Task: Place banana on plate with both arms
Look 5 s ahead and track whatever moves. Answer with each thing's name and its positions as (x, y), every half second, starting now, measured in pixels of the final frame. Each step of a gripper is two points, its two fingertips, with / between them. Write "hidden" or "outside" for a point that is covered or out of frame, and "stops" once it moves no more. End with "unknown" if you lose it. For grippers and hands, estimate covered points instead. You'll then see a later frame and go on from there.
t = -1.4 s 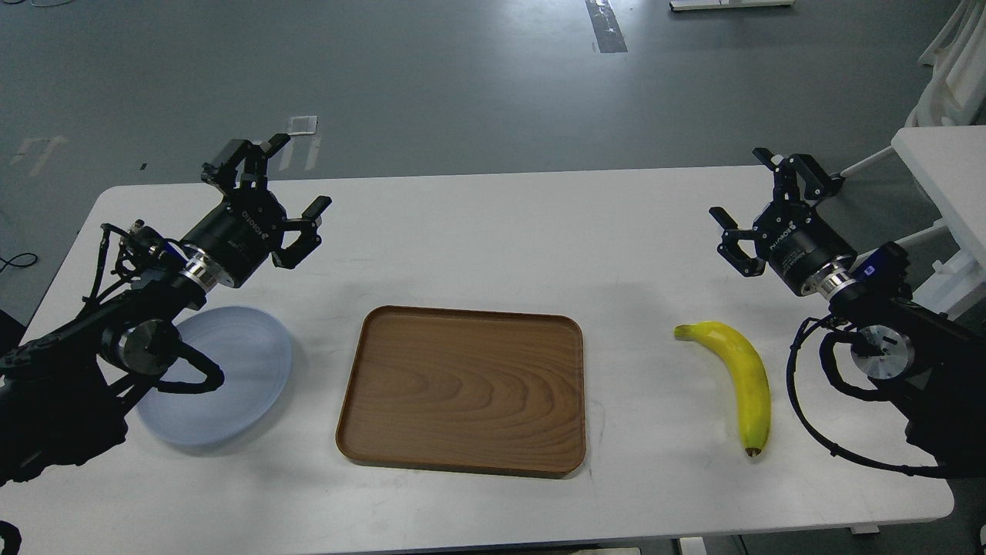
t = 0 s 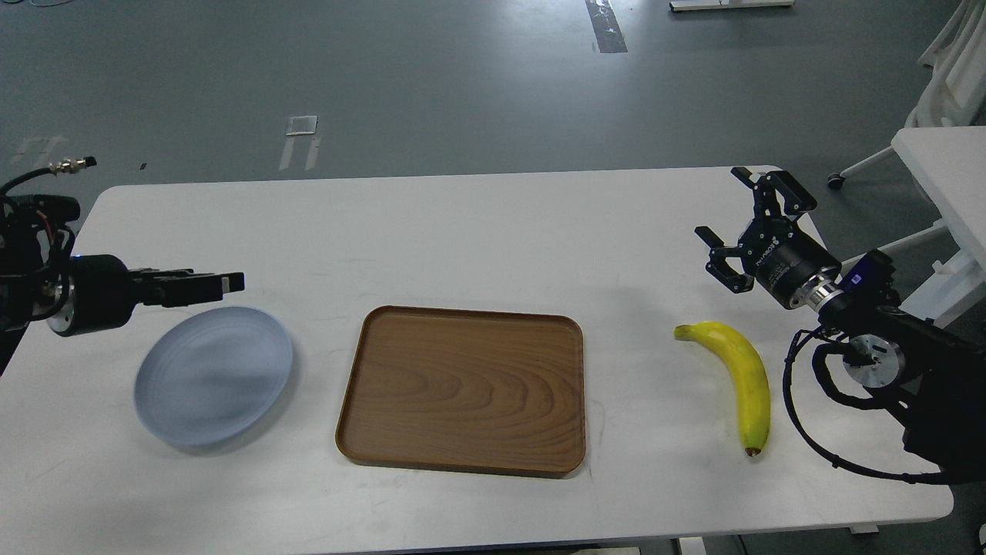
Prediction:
light blue plate: (214, 376) (214, 376) (214, 376) (238, 376) (327, 362) (415, 347) (459, 367) (474, 377) stops
robot's left gripper: (242, 271)/(197, 271) (159, 352)/(107, 356) (148, 373)/(140, 373) (145, 368)/(145, 368) (187, 289)/(187, 289) (365, 287)/(365, 287) (425, 313)/(425, 313) (448, 324)/(420, 307) (437, 248)/(399, 254) (238, 110)/(265, 172) (176, 124)/(223, 182)
robot's right gripper: (741, 171)/(704, 225) (735, 171)/(699, 226) (731, 171)/(695, 225) (731, 171)/(695, 225) (733, 171)/(696, 225) (732, 172)/(696, 226) (732, 174)/(697, 228) (732, 176)/(697, 230) (733, 176)/(697, 230) (725, 175)/(691, 229) (658, 144)/(675, 190)

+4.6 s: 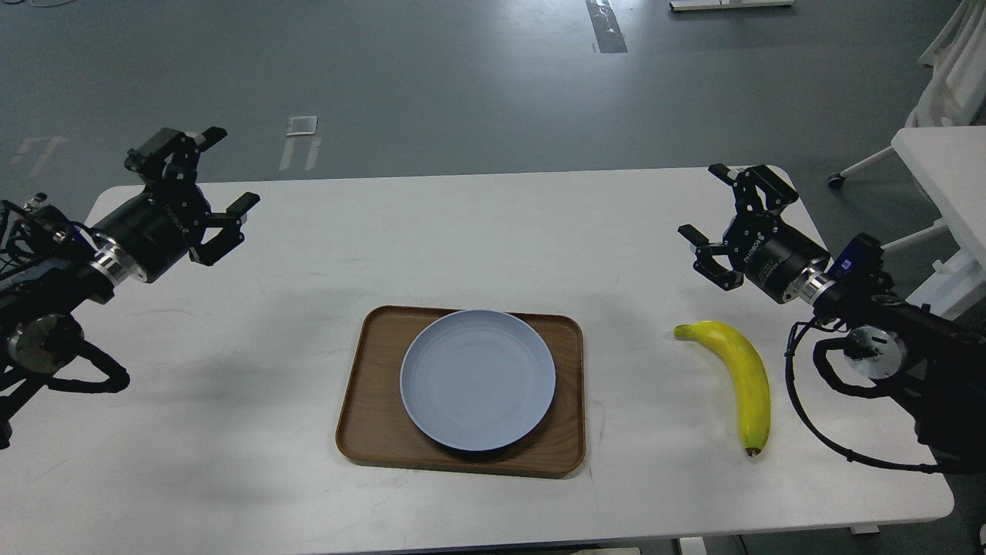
yellow banana: (741, 373) (741, 373) (741, 373) (741, 373) (741, 373) (740, 373) (733, 373) (723, 365) (630, 296) (515, 340) (481, 363)
robot's left gripper: (209, 123)/(245, 184) (177, 124)/(223, 182) (178, 123)/(224, 182) (176, 120)/(223, 179) (179, 121)/(225, 179) (182, 122)/(228, 180) (180, 122)/(227, 180) (179, 121)/(226, 180) (173, 113)/(221, 172) stops
robot's right gripper: (718, 169)/(687, 225) (649, 186)/(684, 212) (735, 355)/(783, 338) (725, 368)/(774, 360) (731, 378)/(780, 368) (723, 382)/(771, 369) (722, 383)/(755, 375) (728, 381)/(738, 378) (628, 288)/(638, 286) (503, 345)/(516, 342) (478, 365)/(493, 362)

